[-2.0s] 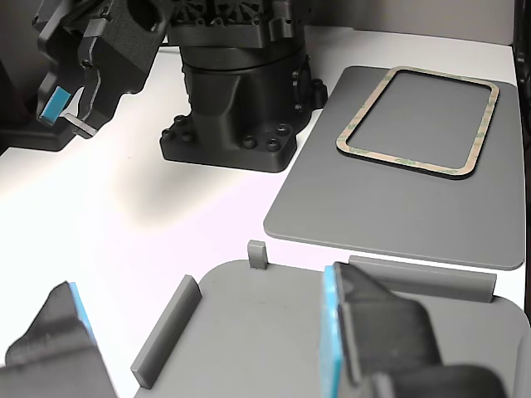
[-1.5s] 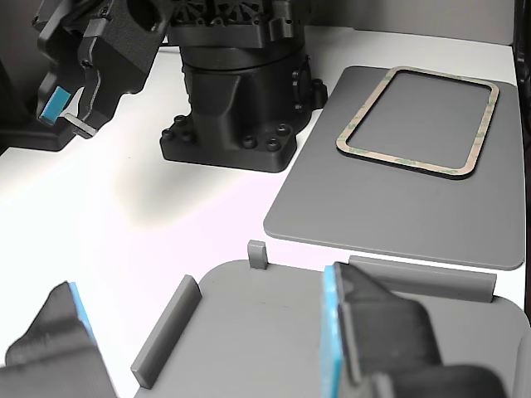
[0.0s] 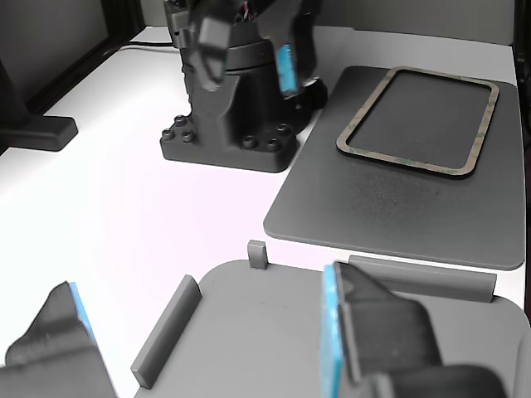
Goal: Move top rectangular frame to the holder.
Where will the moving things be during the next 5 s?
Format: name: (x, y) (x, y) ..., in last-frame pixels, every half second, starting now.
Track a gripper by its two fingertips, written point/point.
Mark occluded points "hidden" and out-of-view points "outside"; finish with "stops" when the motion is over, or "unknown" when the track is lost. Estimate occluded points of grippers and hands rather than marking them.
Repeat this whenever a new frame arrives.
rectangular frame with tape: (425, 119) (425, 119) (425, 119) (425, 119) (425, 119) (425, 119) (425, 119) (430, 111) (439, 97) (455, 120) (474, 152)
left gripper: (211, 89)/(291, 95) (309, 115)/(365, 113) (392, 138)/(425, 127) (412, 147)/(431, 129) (419, 155)/(432, 137) (417, 163)/(428, 149) (415, 172)/(424, 160) (418, 164)/(425, 155) (423, 147)/(430, 138) (399, 158)/(413, 152) (368, 176)/(392, 174)

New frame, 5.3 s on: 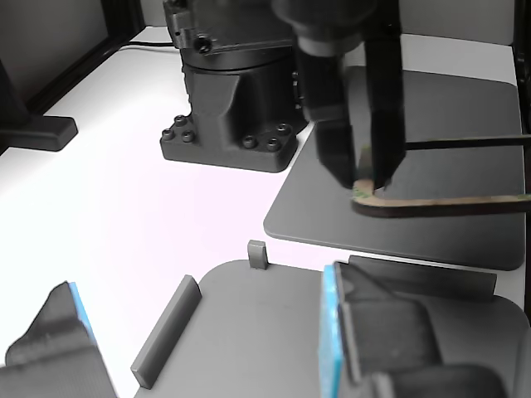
rectangular frame with tape: (485, 171) (436, 230) (388, 289) (349, 337) (346, 342) (343, 347) (341, 349) (341, 351) (340, 353) stops
left gripper: (349, 187)/(379, 187) (280, 238)/(308, 238) (211, 288)/(236, 290) (155, 331)/(179, 332) (152, 337)/(175, 340) (149, 344)/(172, 348) (149, 344)/(171, 347) (148, 346)/(171, 350) (148, 349)/(172, 355) (116, 326)/(156, 341) (84, 303)/(141, 328)

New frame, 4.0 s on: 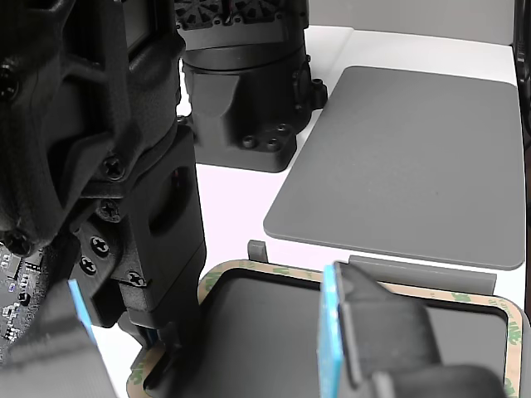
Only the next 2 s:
left gripper: (148, 349)/(172, 355) (116, 326)/(156, 341) (84, 303)/(141, 328) (52, 280)/(125, 314) outside

